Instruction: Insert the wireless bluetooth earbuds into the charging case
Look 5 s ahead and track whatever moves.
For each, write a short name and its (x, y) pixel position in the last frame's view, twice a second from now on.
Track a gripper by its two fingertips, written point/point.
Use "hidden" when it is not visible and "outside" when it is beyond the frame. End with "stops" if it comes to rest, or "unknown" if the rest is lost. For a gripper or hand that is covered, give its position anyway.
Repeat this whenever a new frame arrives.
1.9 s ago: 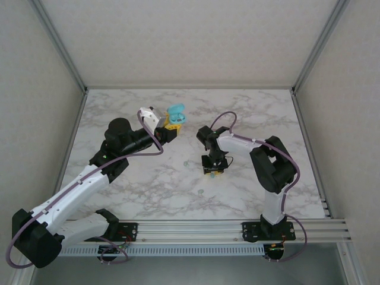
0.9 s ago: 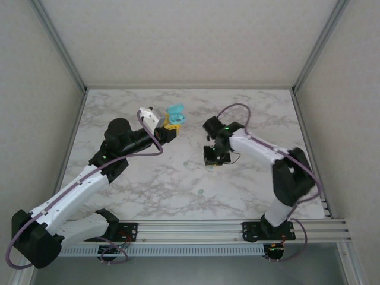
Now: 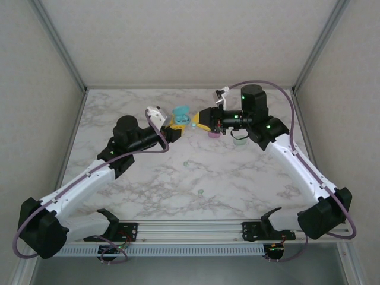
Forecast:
blue earbud: (194, 125) (186, 121) (183, 121) (182, 121) (182, 122) (183, 121) (183, 121) hidden hidden hidden hidden
robot's right gripper: (192, 121)/(193, 123) (185, 116)/(186, 117) (182, 117)/(183, 118) (180, 117)/(182, 118) (180, 117)/(183, 119) (181, 118)/(185, 119) (184, 116)/(188, 118) (190, 96)/(200, 100) (182, 110)/(191, 114) (186, 114)/(191, 121) (184, 114)/(186, 118)

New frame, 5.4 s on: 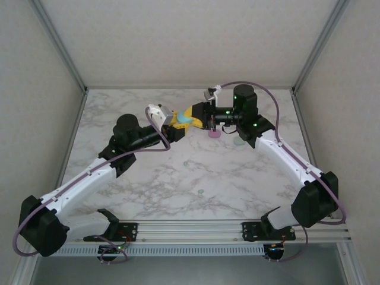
blue charging case: (185, 118) (185, 119) (194, 124) (190, 132) (190, 136) (194, 138) stops
robot's left gripper: (183, 116)/(188, 123) (180, 115)/(188, 126) (162, 111)/(176, 122) (143, 109)/(166, 118) (138, 108)/(161, 114) (141, 109)/(164, 115) (144, 108)/(166, 114) (145, 109)/(167, 115) (147, 109)/(169, 115) stops
robot's right gripper: (185, 115)/(186, 119) (187, 116)/(188, 120) (195, 125)/(197, 129) (187, 130)/(191, 133) (188, 133)/(192, 136) (196, 133)/(207, 138) (235, 125)/(246, 132) (230, 129)/(240, 133) (231, 137)/(241, 141) (230, 147)/(243, 149) (232, 147)/(242, 148)

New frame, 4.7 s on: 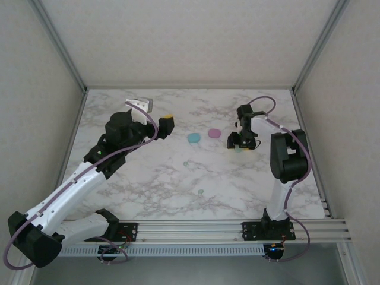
mint green charging case: (239, 147) (238, 147) (238, 147) (239, 146) (227, 137) (212, 129) (206, 130) (207, 129) (208, 125) (208, 122) (209, 120)
robot's left gripper: (148, 110)/(170, 115) (148, 110)/(170, 115) (149, 110)/(171, 115) (149, 109)/(171, 115) (150, 109)/(169, 111) (173, 111)/(185, 112) (191, 116)/(199, 119) (200, 125)/(207, 128) (203, 124)/(205, 124) (204, 119)/(206, 119) (205, 119)/(206, 118)
robot's right gripper: (231, 148)/(243, 149) (232, 147)/(242, 147) (232, 147)/(241, 146) (232, 148)/(241, 148) (227, 145)/(234, 144) (208, 135)/(213, 128) (202, 136)/(207, 129) (201, 134)/(206, 127) (201, 133)/(209, 123) (206, 131)/(214, 119) (206, 127)/(212, 116)

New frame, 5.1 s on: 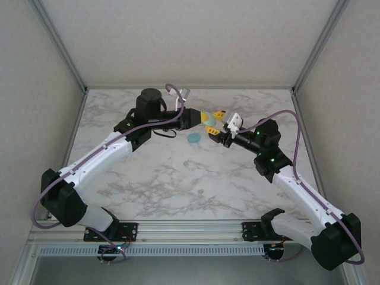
mint green charging case: (210, 119) (203, 122) (197, 125) (196, 129) (194, 130) (194, 130) (194, 130) (193, 131) (191, 126) (189, 122) (187, 118)
robot's left gripper: (205, 119)/(206, 118) (199, 116)/(205, 116) (181, 123)/(188, 137) (190, 127)/(193, 141) (192, 128)/(195, 140) (193, 128)/(195, 138) (193, 129)/(194, 138) (190, 131)/(192, 139) (188, 124)/(191, 131) (185, 117)/(189, 124) (183, 114)/(187, 121)
robot's right gripper: (206, 127)/(212, 116) (204, 123)/(209, 115) (199, 131)/(200, 123) (199, 136)/(199, 128) (198, 137)/(198, 129) (197, 137)/(197, 129) (197, 138)/(197, 128) (198, 132)/(200, 120) (198, 122)/(204, 111) (201, 112)/(210, 108) (188, 111)/(191, 118)

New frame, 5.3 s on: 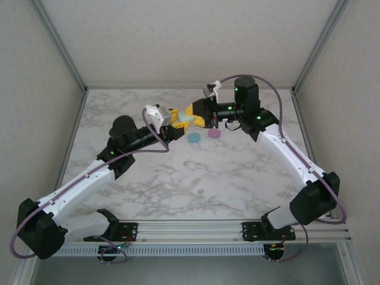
robot's right gripper: (185, 114)/(187, 120) (186, 115)/(186, 118) (186, 113)/(186, 116) (186, 110)/(186, 113) (185, 109)/(185, 113) (185, 110)/(185, 114) (185, 110)/(185, 113) (185, 110)/(185, 114) (186, 110)/(189, 119) (196, 115)/(205, 109) (194, 123)/(202, 117)

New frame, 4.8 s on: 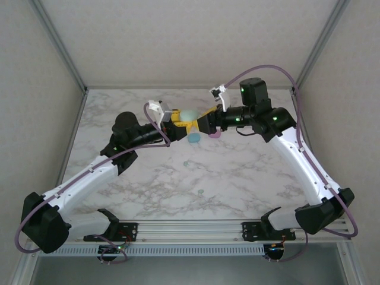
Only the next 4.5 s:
mint green charging case: (189, 116) (189, 116) (185, 114) (175, 112) (171, 112) (167, 113) stops
robot's left gripper: (188, 115)/(191, 122) (189, 118)/(192, 124) (189, 119)/(192, 125) (171, 114)/(175, 120) (163, 113)/(168, 118) (164, 115)/(169, 121) stops
robot's right gripper: (194, 124)/(201, 117) (194, 118)/(204, 112) (195, 105)/(208, 102) (217, 126)/(223, 127) (198, 185)/(207, 188) (195, 190)/(203, 195) (194, 189)/(200, 192) stops

